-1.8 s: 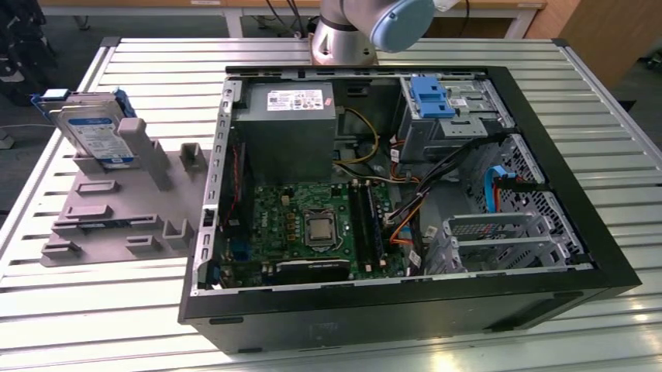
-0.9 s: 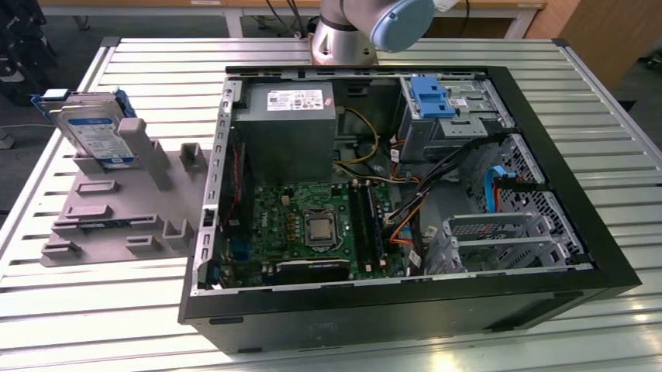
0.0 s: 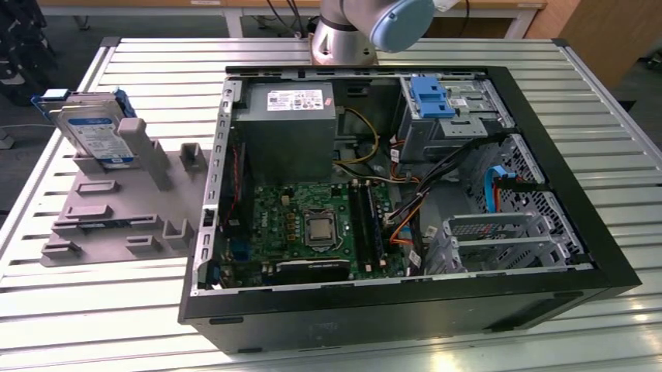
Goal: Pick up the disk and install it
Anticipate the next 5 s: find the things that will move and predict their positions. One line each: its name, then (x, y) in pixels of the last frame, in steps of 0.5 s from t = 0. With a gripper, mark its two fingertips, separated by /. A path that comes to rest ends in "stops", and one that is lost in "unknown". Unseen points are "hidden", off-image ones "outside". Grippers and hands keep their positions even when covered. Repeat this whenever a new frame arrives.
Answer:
black robot gripper: (26, 103)/(44, 87) (27, 104)/(45, 87) (29, 105)/(47, 89) (32, 107)/(49, 90) (35, 108)/(50, 91) (36, 108)/(51, 92) (38, 109)/(53, 93) (40, 110)/(55, 93) (43, 110)/(57, 94) stops

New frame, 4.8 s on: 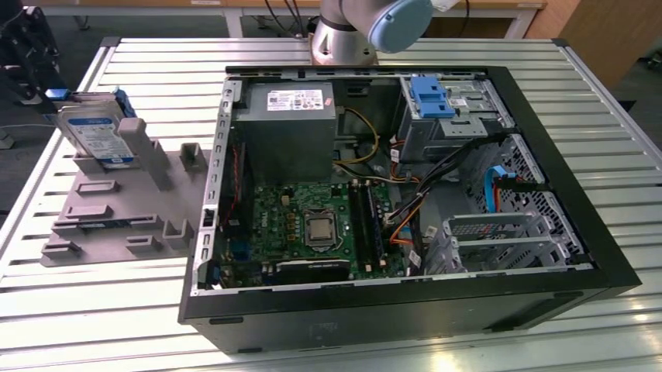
black robot gripper: (47, 112)/(60, 95) (48, 112)/(61, 96) (50, 113)/(63, 96) (52, 115)/(64, 97) (55, 117)/(66, 99) (57, 119)/(68, 100) (58, 120)/(68, 102) stops

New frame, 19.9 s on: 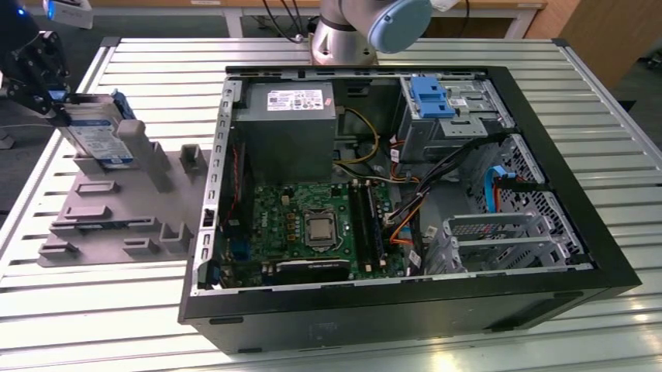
hard disk in blue caddy: (93, 132) (93, 130) (91, 129) (90, 127) (90, 126) (89, 124) (89, 124) stops
black robot gripper: (64, 123)/(67, 115) (63, 121)/(66, 113) (61, 119)/(64, 111) (60, 118)/(63, 109) (59, 116)/(62, 108) (58, 115)/(61, 107) (58, 114)/(61, 106) (57, 114)/(60, 105) stops

